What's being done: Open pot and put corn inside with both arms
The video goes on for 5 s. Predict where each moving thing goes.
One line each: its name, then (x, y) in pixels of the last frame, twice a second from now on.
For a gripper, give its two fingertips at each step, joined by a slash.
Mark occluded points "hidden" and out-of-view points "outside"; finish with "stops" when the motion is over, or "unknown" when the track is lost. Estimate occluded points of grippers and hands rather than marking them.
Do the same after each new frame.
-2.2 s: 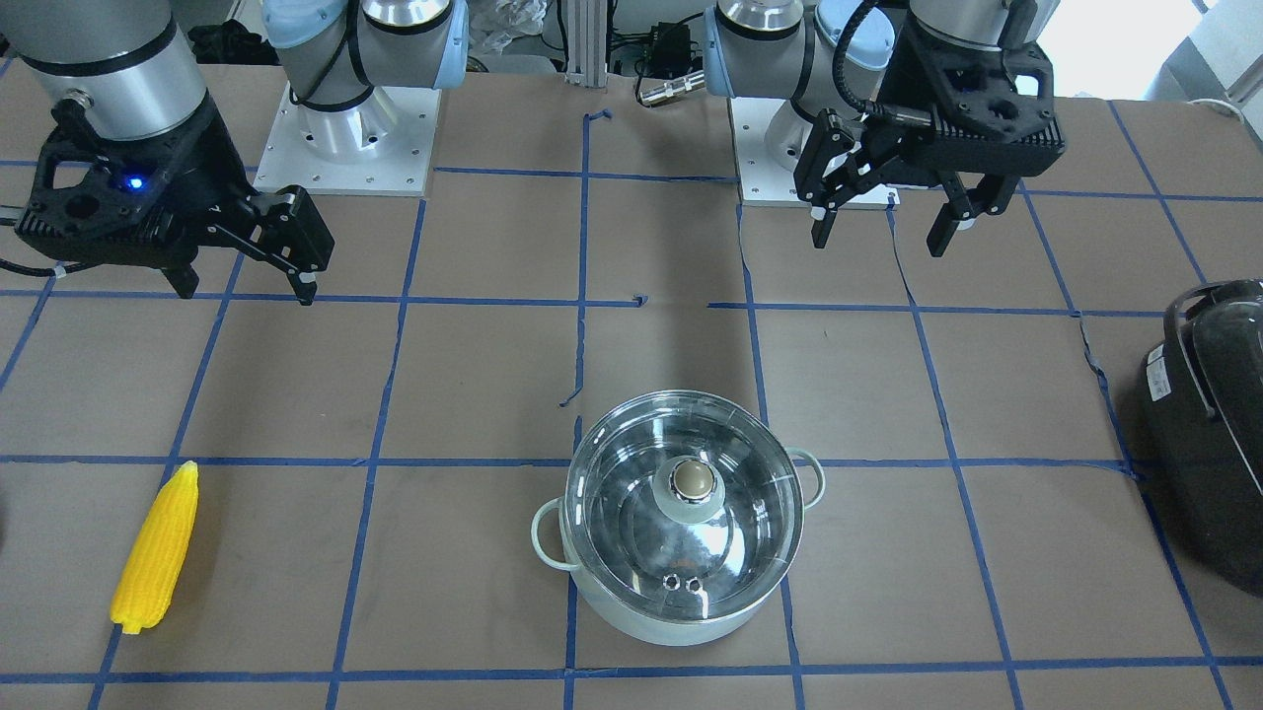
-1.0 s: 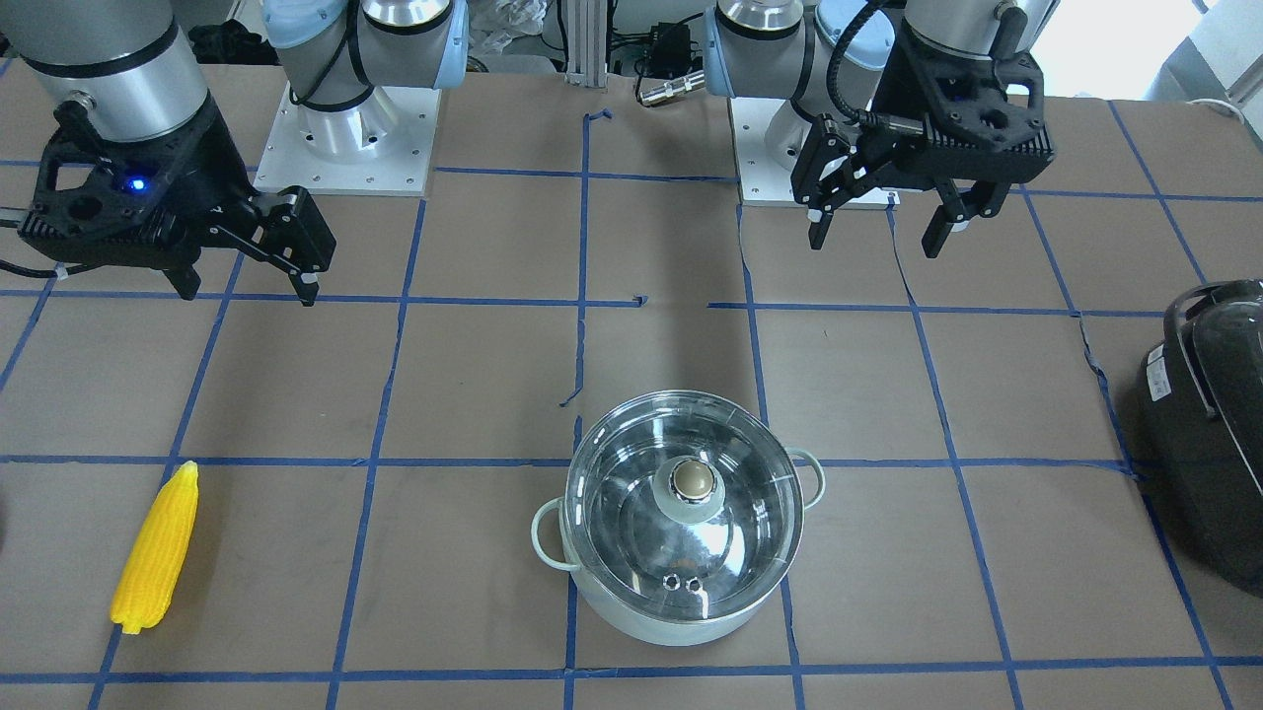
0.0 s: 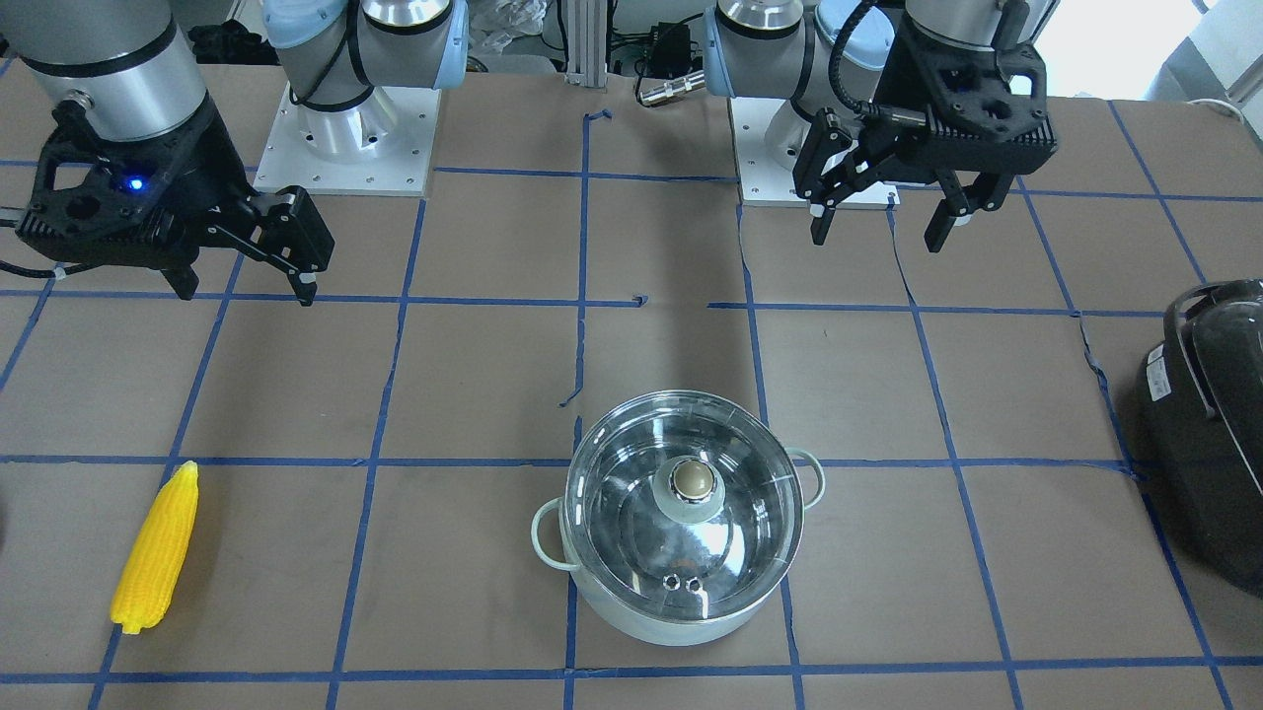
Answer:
glass pot lid: (683, 501) (683, 501) (683, 501) (683, 501) (683, 501) (683, 501) (704, 502) (725, 502) (763, 501) (874, 488) (986, 476)
robot's left gripper: (925, 246)/(821, 239) (923, 252)/(820, 245) (919, 258)/(816, 253) (847, 351)/(747, 350) (757, 469)/(664, 467) (731, 495)/(646, 493) (721, 501)/(654, 499) (712, 499)/(665, 498) (799, 493)/(749, 492) (983, 484)/(934, 482) (1031, 480)/(990, 478)
robot's right gripper: (308, 296)/(198, 290) (308, 294)/(199, 287) (308, 294)/(199, 288) (309, 294)/(200, 288) (301, 300)/(192, 294) (213, 349)/(108, 335) (144, 421)/(48, 415) (163, 515)/(78, 513) (189, 554)/(110, 553) (182, 561)/(137, 560) (170, 566)/(131, 566)

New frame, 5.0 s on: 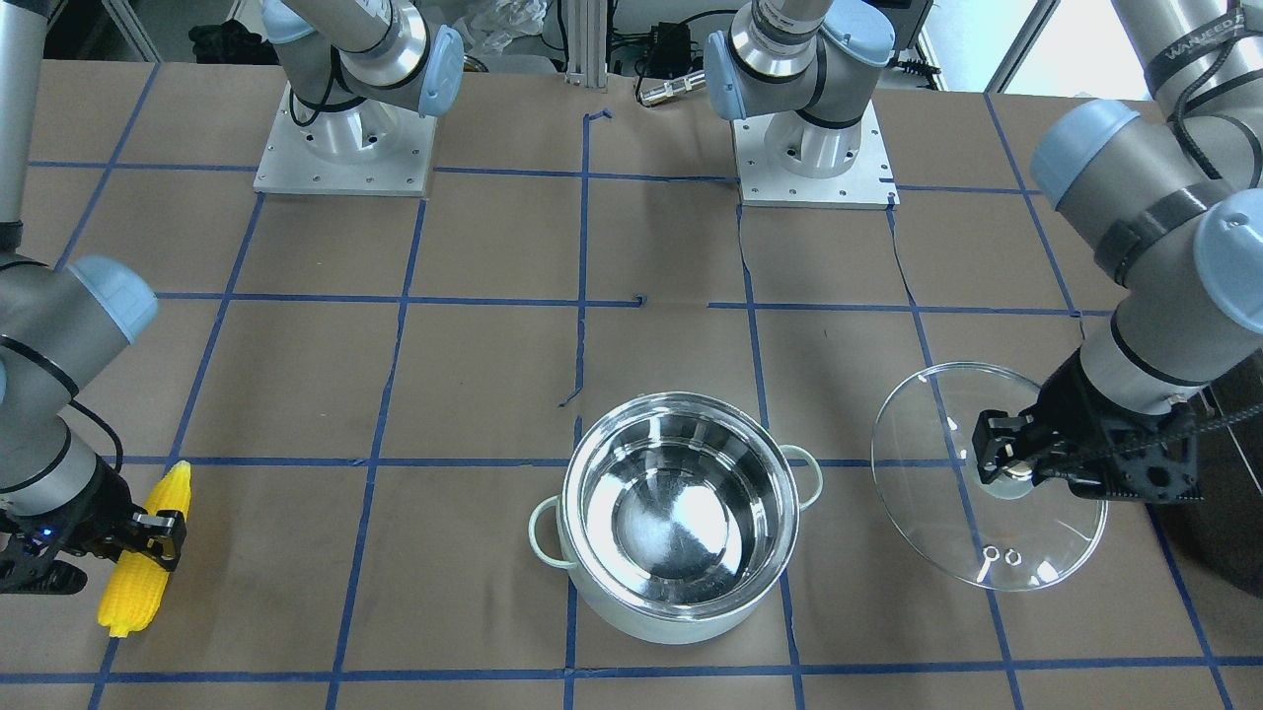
yellow corn cob: (146, 550) (248, 549) (350, 547) (502, 536) (687, 517) stops
glass pot lid: (991, 475) (982, 479) (973, 483) (968, 487) stops
robot's left gripper: (1029, 480)/(988, 478) (1005, 485)/(967, 482) (1000, 486)/(963, 484) (1003, 486)/(967, 485) (1018, 484)/(962, 482) (1049, 472)/(974, 468) (1057, 407)/(974, 401) (1031, 319)/(939, 314) (931, 274)/(836, 268) (878, 259)/(779, 253) (923, 280)/(817, 278)
robot's right gripper: (171, 566)/(132, 566) (246, 589)/(205, 589) (441, 556)/(406, 552) (609, 546)/(575, 539) (713, 506)/(681, 502) (730, 489)/(698, 490) (746, 471)/(661, 474) (643, 459)/(547, 456) (404, 420)/(295, 415) (292, 315)/(179, 307) (293, 302)/(180, 295)

